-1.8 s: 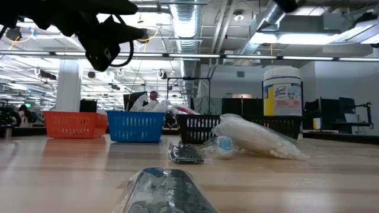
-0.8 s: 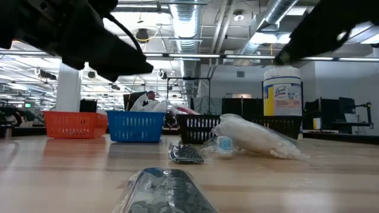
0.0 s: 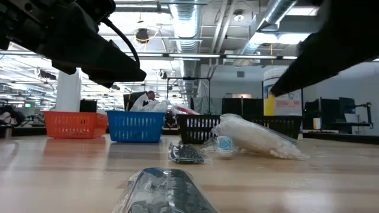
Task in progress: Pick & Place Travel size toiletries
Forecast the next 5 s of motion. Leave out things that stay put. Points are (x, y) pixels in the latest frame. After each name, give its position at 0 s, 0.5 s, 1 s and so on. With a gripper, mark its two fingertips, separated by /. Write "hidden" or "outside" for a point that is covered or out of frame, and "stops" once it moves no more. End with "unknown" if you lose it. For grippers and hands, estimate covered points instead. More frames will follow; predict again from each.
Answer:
small black comb packet: (185, 153) (185, 153) (185, 153) (185, 153) (185, 153) (185, 153) (179, 154) (172, 154) stops
bag of cotton swabs: (258, 138) (258, 138) (258, 138) (258, 138) (258, 138) (258, 138) (252, 139) (246, 140) stops
wrapped blue toothbrush: (221, 146) (221, 146) (221, 146) (221, 146) (221, 146) (221, 146) (212, 146) (202, 146) stops
robot's left gripper: (142, 74)/(133, 66) (144, 73)/(135, 65) (140, 74)/(130, 65) (140, 74)/(129, 64) (115, 71)/(95, 53) (105, 69)/(81, 49) (106, 69)/(85, 50) (106, 69)/(85, 50) (97, 67)/(72, 47) (100, 68)/(77, 48) (107, 37)/(100, 29)
robot's right gripper: (279, 89)/(273, 95) (285, 114)/(275, 116) (271, 128)/(265, 127) (274, 129)/(265, 129) (256, 81)/(238, 103) (196, 106)/(194, 111) (207, 108)/(206, 109) (212, 98)/(212, 98) (180, 162)/(180, 162) (165, 159)/(165, 159) (160, 198)/(160, 198)

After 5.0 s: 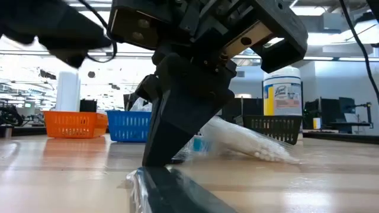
dark comb in clear wrapper: (172, 196) (172, 196) (172, 196) (160, 190) (139, 178) (120, 167) (120, 167) (120, 167) (128, 166) (153, 163) (177, 160)
robot's left gripper: (109, 43)/(101, 34) (84, 28)/(81, 25) (84, 25)/(83, 24) (83, 23)/(82, 23) (83, 23)/(82, 22) (80, 22)/(80, 21) (39, 31)/(19, 19) (94, 83)/(62, 73) (104, 85)/(104, 84) (108, 86)/(108, 86) (108, 86)/(108, 86)
robot's right gripper: (160, 199)/(160, 199) (139, 89)/(139, 89) (159, 143)/(159, 143) (171, 180)/(171, 180) (148, 173)/(148, 173) (109, 77)/(109, 77) (97, 46)/(97, 46) (86, 66)/(86, 66) (78, 127)/(78, 127) (87, 182)/(87, 182) (180, 183)/(180, 183)

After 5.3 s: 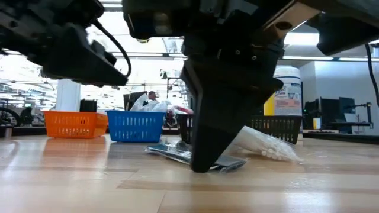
dark comb in clear wrapper: (193, 158) (192, 158) (191, 158) (187, 159) (173, 161) (139, 163) (99, 145) (70, 152) (64, 154) (62, 153) (60, 152)
small black comb packet: (174, 148) (175, 148) (176, 148) (176, 148) (176, 148) (176, 148) (164, 146) (161, 146) stops
robot's left gripper: (125, 81)/(125, 81) (126, 77)/(125, 77) (142, 84)/(134, 75) (167, 124)/(155, 120) (155, 160)/(152, 160) (100, 191)/(99, 191) (59, 119)/(59, 119) (78, 84)/(78, 84) (21, 145)/(21, 145) outside (1, 135)/(1, 135)
robot's right gripper: (205, 180)/(205, 180) (251, 164)/(251, 164) (227, 132)/(227, 132) (225, 129)/(225, 129) (219, 129)/(219, 129) (208, 92)/(208, 92) (167, 71)/(167, 71) outside (137, 24)/(137, 24) (137, 34)/(137, 34) (137, 30)/(137, 30)

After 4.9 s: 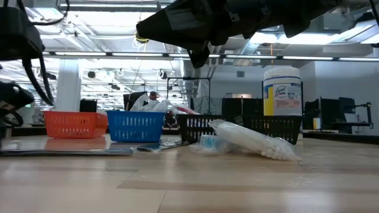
dark comb in clear wrapper: (60, 152) (60, 152) (60, 152) (60, 152) (60, 152) (60, 152) (63, 153) (70, 158) (68, 158) (68, 158) (74, 158)
robot's left gripper: outside (55, 93)/(54, 92) (36, 138)/(36, 138) (26, 155)/(26, 155) (16, 171)/(16, 171) (14, 176)/(14, 176) (15, 175)/(15, 175) (18, 174)/(18, 174) outside (50, 128)/(28, 131) (69, 155)/(38, 171)
robot's right gripper: (137, 31)/(137, 31) (136, 27)/(136, 27) (137, 29)/(137, 29) (137, 29)/(137, 29) (142, 59)/(147, 74) (82, 119)/(104, 138) (91, 143)/(112, 157) (65, 121)/(87, 150) (70, 136)/(93, 158) (93, 157)/(94, 157) (94, 158)/(94, 158)

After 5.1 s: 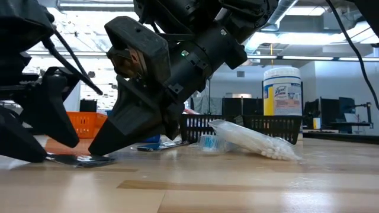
dark comb in clear wrapper: (75, 159) (89, 156) (91, 156) (76, 158) (77, 158) (89, 157) (87, 145) (72, 133) (80, 86) hidden hidden
robot's left gripper: (74, 157)/(47, 174) (92, 142)/(79, 155) (88, 147)/(87, 148) (111, 122)/(111, 122) (69, 87)/(53, 91) (84, 138)/(46, 160) (110, 137)/(94, 153) (91, 143)/(89, 145) (64, 31)/(64, 30) outside outside
robot's right gripper: (93, 158)/(93, 158) (94, 158)/(94, 158) (94, 158)/(95, 158) (90, 158)/(90, 158) (103, 164)/(103, 164) (101, 163)/(101, 163) (92, 157)/(92, 157) (94, 159)/(94, 159) (105, 121)/(105, 121) (124, 12)/(124, 12) outside

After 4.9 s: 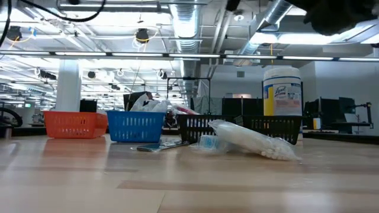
dark comb in clear wrapper: hidden hidden hidden hidden hidden hidden hidden (240, 77) (249, 93) (258, 109) hidden
robot's right gripper: outside outside outside outside outside outside (187, 10)/(187, 10) (228, 76)/(228, 76) (242, 106)/(242, 106) (249, 117)/(250, 117) (248, 117)/(255, 118)

